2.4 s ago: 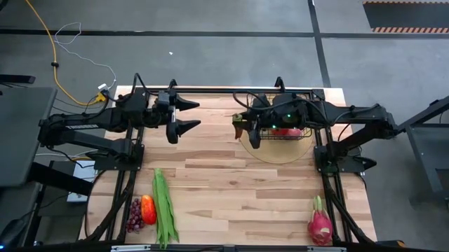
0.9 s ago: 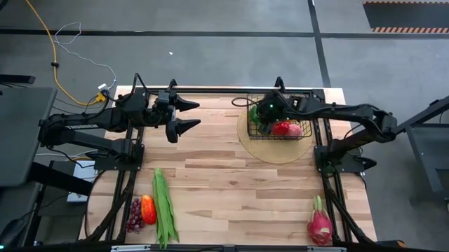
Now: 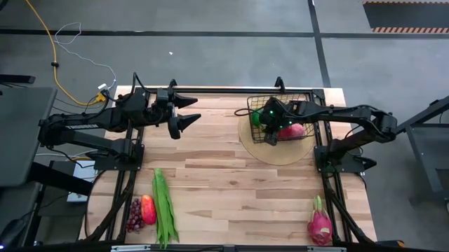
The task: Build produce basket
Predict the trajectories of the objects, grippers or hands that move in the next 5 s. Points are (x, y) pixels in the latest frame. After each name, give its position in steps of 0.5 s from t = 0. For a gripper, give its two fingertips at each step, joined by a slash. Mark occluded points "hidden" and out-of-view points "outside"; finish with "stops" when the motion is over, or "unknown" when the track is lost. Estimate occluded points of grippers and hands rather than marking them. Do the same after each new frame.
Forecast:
robot's left gripper: (198, 100)/(201, 115) (198, 100)/(201, 115) (197, 103)/(199, 118) (187, 102)/(188, 117) (186, 99)/(188, 114) (188, 103)/(194, 116) (176, 141)/(185, 147) (144, 195)/(160, 199) (139, 205)/(156, 208) stops
robot's right gripper: (263, 132)/(264, 128) (262, 133)/(264, 127) (263, 130)/(266, 119) (258, 122)/(258, 113) (259, 121)/(259, 112) (259, 122)/(259, 112) (258, 122)/(259, 112) (258, 124)/(258, 115) stops

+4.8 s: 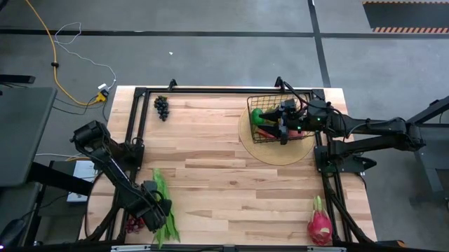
red-orange mango: hidden hidden (139, 196) (156, 172) (173, 147) (180, 150) (179, 148) (178, 142) (175, 140) (176, 138) (182, 136)
green leafy vegetable: (163, 209) (161, 203) (158, 197) (174, 175) (190, 153) (194, 157) stops
robot's left gripper: (140, 204)/(157, 207) (144, 203)/(155, 205) (139, 187)/(149, 190) (159, 151)/(167, 155) (175, 134)/(182, 140) (179, 146)/(185, 152) (180, 141)/(187, 149) (178, 135)/(186, 144) (168, 140)/(179, 144) (169, 142)/(180, 144) (177, 139)/(185, 142)

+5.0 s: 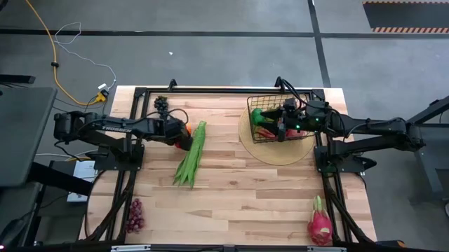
red-orange mango: (182, 136) (189, 116) (201, 112) (216, 119) (224, 125) (224, 126) (226, 127) (231, 130) (237, 130) (244, 130) (256, 121)
robot's left gripper: (177, 139)/(185, 142) (191, 112)/(195, 119) (207, 119)/(209, 127) (224, 126)/(225, 134) (224, 127)/(225, 135) (224, 129)/(225, 136) (224, 128)/(225, 136) (233, 132)/(234, 142) (244, 129)/(245, 138) (244, 128)/(245, 138) (226, 119)/(228, 134)
robot's right gripper: (258, 122)/(260, 114) (258, 120)/(260, 112) (252, 121)/(253, 112) (247, 118)/(247, 110) (247, 122)/(246, 112) (246, 128)/(246, 113) (246, 128)/(245, 115) (246, 130)/(245, 115) (246, 137)/(244, 122) (245, 133)/(244, 125) (255, 125)/(254, 116)

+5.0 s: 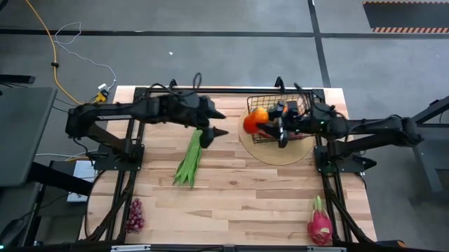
red-orange mango: (256, 121) (269, 117) (269, 122) (270, 124) (270, 126) (268, 129) stops
robot's left gripper: (226, 119)/(228, 134) (200, 104)/(204, 118) (193, 107)/(197, 118) (193, 107)/(197, 118) (194, 108)/(197, 119) (194, 110)/(197, 122) (187, 110)/(189, 124) stops
robot's right gripper: (255, 125)/(254, 116) (265, 120)/(269, 113) (265, 127)/(269, 120) (265, 128)/(270, 120) (267, 131)/(272, 123) (267, 128)/(275, 114) (260, 123)/(259, 111) (260, 134)/(262, 125) (295, 201)/(308, 196) (309, 224)/(328, 217) (311, 231)/(329, 223)

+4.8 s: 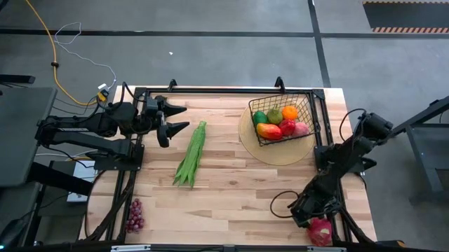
pink dragon fruit: (320, 225) (320, 225) (304, 222) (250, 154) (253, 116) (253, 117) (257, 117) (276, 113) (294, 108) stops
robot's left gripper: (187, 110)/(190, 123) (187, 109)/(190, 123) (187, 109)/(190, 123) (184, 108)/(186, 121) (181, 104)/(181, 115) stops
robot's right gripper: (311, 230)/(329, 222) (311, 230)/(328, 222) (302, 225)/(310, 219) (253, 160)/(253, 156) (256, 121)/(257, 113) (256, 123)/(256, 115) (256, 123)/(256, 115) (259, 111)/(262, 103) (295, 96)/(304, 92) (293, 109)/(302, 107) (290, 110)/(302, 106)

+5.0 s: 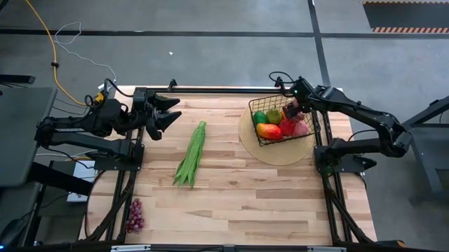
green leafy vegetable: (192, 156) (192, 156) (192, 156) (192, 156) (192, 156) (192, 156) (194, 156) (193, 156) (190, 154) (191, 148) (198, 147)
robot's left gripper: (180, 101)/(182, 113) (180, 101)/(182, 113) (180, 100)/(181, 112) (180, 101)/(182, 112) (182, 105)/(184, 117) (190, 115)/(200, 123) (189, 127)/(200, 133) (194, 131)/(205, 135) (196, 132)/(203, 135) (202, 122)/(205, 126) (217, 134)/(217, 140)
robot's right gripper: (290, 110)/(302, 106) (285, 95)/(299, 89) (265, 96)/(272, 87) (261, 104)/(263, 93) (259, 116)/(258, 102) (258, 115)/(258, 102) (258, 115)/(258, 103) (258, 116)/(259, 104) (258, 115)/(259, 103) (248, 116)/(251, 107) (231, 142)/(230, 125)

